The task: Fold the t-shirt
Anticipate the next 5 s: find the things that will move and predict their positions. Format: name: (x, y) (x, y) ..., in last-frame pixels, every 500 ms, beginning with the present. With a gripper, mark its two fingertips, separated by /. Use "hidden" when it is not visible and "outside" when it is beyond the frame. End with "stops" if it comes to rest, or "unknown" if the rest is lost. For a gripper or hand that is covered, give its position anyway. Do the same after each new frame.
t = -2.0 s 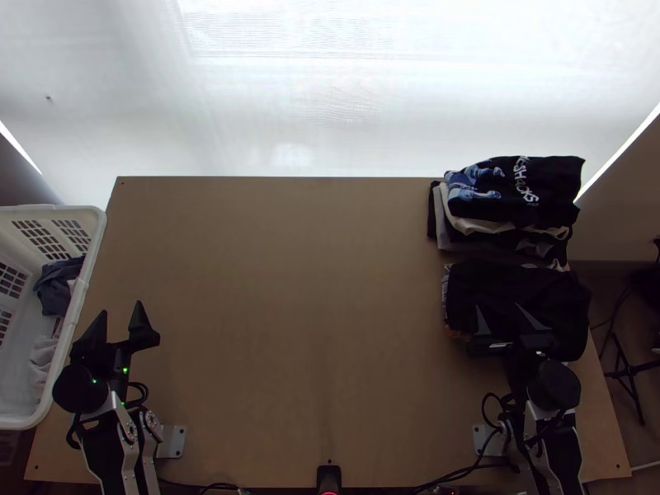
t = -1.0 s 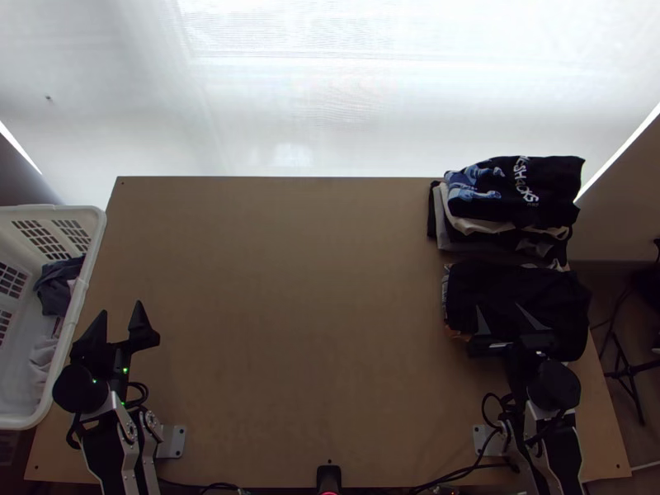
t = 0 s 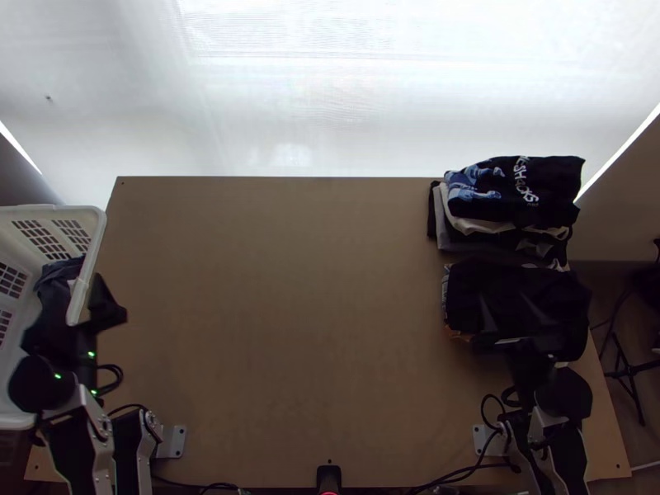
light grey t-shirt: hidden (47, 353) (47, 353) (47, 353) (47, 353) (47, 353) (43, 348) (28, 299) (15, 278) (99, 218) (68, 262)
robot's left gripper: (68, 288)/(107, 274) outside outside outside/(16, 339) (16, 376)/(38, 349) (31, 369)/(45, 354) (27, 352)/(27, 352) outside outside outside (5, 171)/(5, 171)
robot's right gripper: (476, 298)/(517, 294) (493, 237)/(539, 234) (476, 220)/(521, 220) (473, 233)/(517, 234) (477, 243)/(523, 243) (482, 245)/(529, 245) (492, 235)/(540, 237) (492, 232)/(539, 234) (497, 234)/(545, 237) (506, 229)/(554, 233) (504, 232)/(551, 237)

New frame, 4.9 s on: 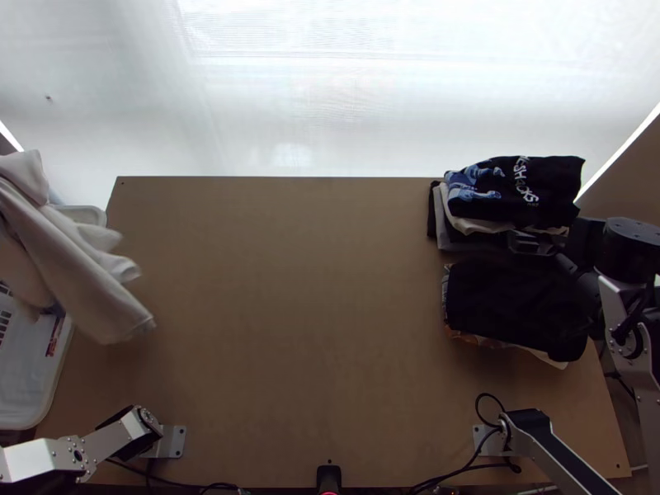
light grey t-shirt: (57, 258) (144, 289) (211, 308) (246, 312) (258, 312) stops
robot's left gripper: outside (177, 220)/(177, 220) (298, 277)/(298, 277) (366, 279)/(383, 288) (258, 194)/(292, 192) (132, 218)/(166, 203) (97, 246)/(131, 227) (94, 260)/(128, 241) (89, 262)/(120, 242) stops
robot's right gripper: (505, 230)/(552, 235) (504, 241)/(550, 246) (501, 244)/(547, 249) (501, 245)/(547, 250) (460, 261)/(503, 250) (335, 319)/(359, 280) (240, 346)/(255, 302) (209, 340)/(223, 302) (216, 320)/(230, 287) (219, 318)/(231, 292) (219, 320)/(231, 294)

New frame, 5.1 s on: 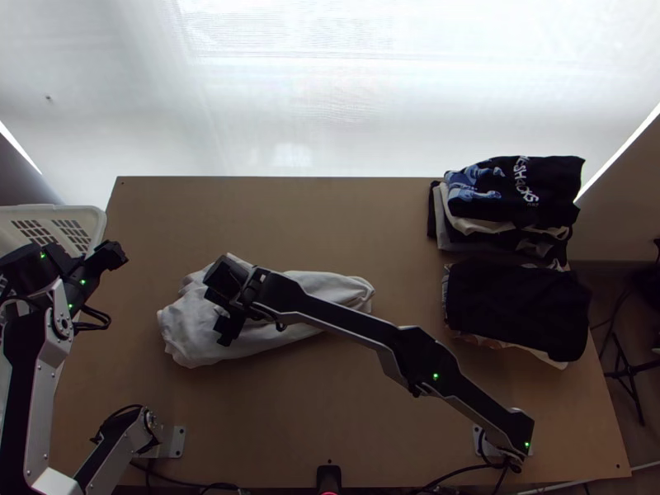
light grey t-shirt: (258, 312) (259, 311) (264, 304) (277, 296) (297, 291) (308, 290) (308, 291) (308, 292) (307, 292) (306, 293) (306, 263)
robot's left gripper: (92, 264)/(122, 244) (93, 265)/(123, 244) (104, 265)/(133, 245) (120, 267)/(148, 249) (127, 276)/(155, 258) (157, 298)/(188, 287) (174, 305)/(204, 298) (185, 285)/(213, 275) (197, 290)/(221, 279) (204, 292)/(212, 288) (198, 281)/(198, 281)
robot's right gripper: (219, 320)/(231, 295) (234, 294)/(234, 293) (277, 232)/(278, 232) (367, 203)/(368, 203) (409, 189)/(410, 188) (425, 206)/(426, 206) (427, 209)/(428, 208) (425, 211)/(426, 211) (420, 213)/(421, 213) (420, 213)/(421, 213) (425, 202)/(426, 201)

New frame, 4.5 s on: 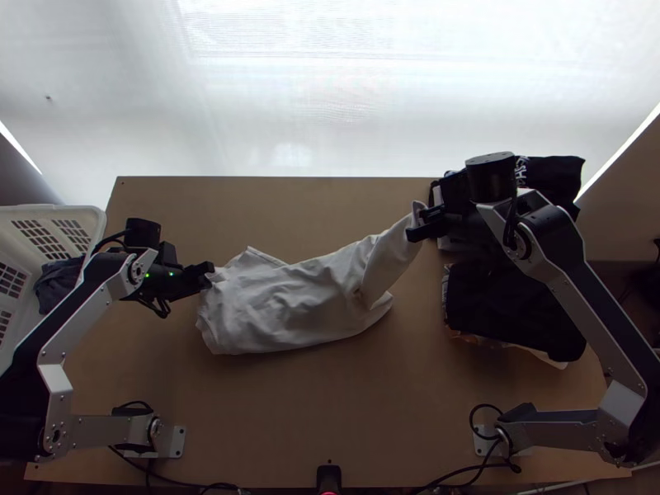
light grey t-shirt: (306, 293) (306, 263) (306, 234) (306, 204) (302, 190) (311, 226) (318, 315) (320, 338) (325, 322) (335, 382) (342, 360)
robot's left gripper: (204, 292)/(212, 288) (198, 281)/(198, 281) (141, 200)/(141, 200) (70, 161)/(70, 161) outside outside outside outside outside outside (101, 267)/(101, 267)
robot's right gripper: (420, 213)/(421, 213) (425, 202)/(426, 201) (466, 174)/(468, 174) (539, 130)/(541, 130) (597, 92)/(599, 92) outside outside outside outside outside (575, 224)/(577, 224)

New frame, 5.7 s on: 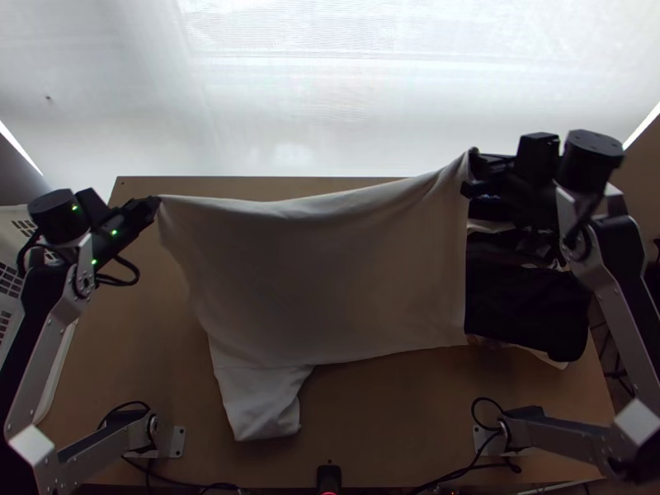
light grey t-shirt: (319, 285) (313, 271) (302, 273) stops
robot's left gripper: (159, 201)/(159, 201) (176, 186)/(176, 186) (171, 192)/(172, 191) (160, 203)/(187, 189) (176, 280)/(205, 264) (189, 353)/(221, 340) (193, 387)/(227, 386) (216, 410)/(244, 426) (223, 405)/(250, 419) (197, 343)/(229, 336) (196, 354)/(228, 348)
robot's right gripper: (466, 155)/(467, 155) (438, 132)/(439, 132) (419, 133)/(428, 131) (410, 148)/(444, 144) (419, 193)/(454, 192) (424, 196)/(459, 197) stops

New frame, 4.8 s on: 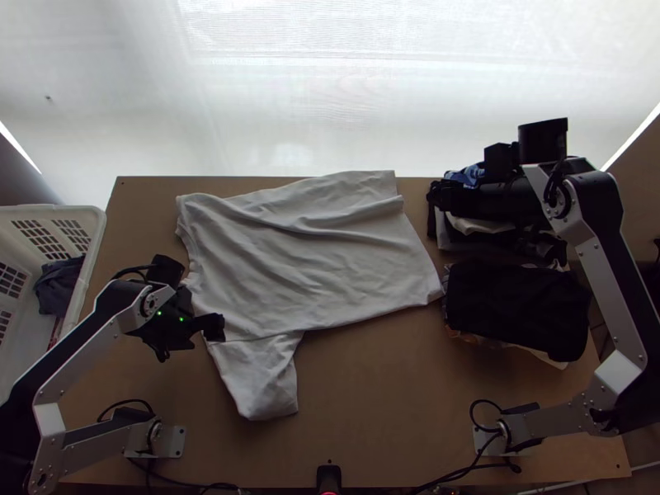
light grey t-shirt: (299, 275) (299, 275) (299, 275) (297, 275) (295, 274) (292, 275) (289, 275) (285, 268) (280, 257) (280, 239) (296, 204)
robot's left gripper: (193, 350)/(225, 342) (202, 358)/(235, 354) (214, 347)/(226, 346) (215, 339)/(215, 339) (210, 334)/(210, 334) (191, 340)/(191, 340) (189, 339)/(189, 339) (189, 337)/(189, 337) (189, 332)/(189, 332) (169, 254)/(169, 254) (105, 204)/(105, 204)
robot's right gripper: (423, 196)/(458, 198) (425, 196)/(460, 197) (428, 197)/(464, 199) (432, 270)/(466, 275) (409, 310)/(442, 309) (401, 310)/(434, 306) (400, 314)/(431, 310) (396, 314)/(424, 311) (418, 304)/(419, 303) (438, 200)/(438, 199) (522, 137)/(523, 137)

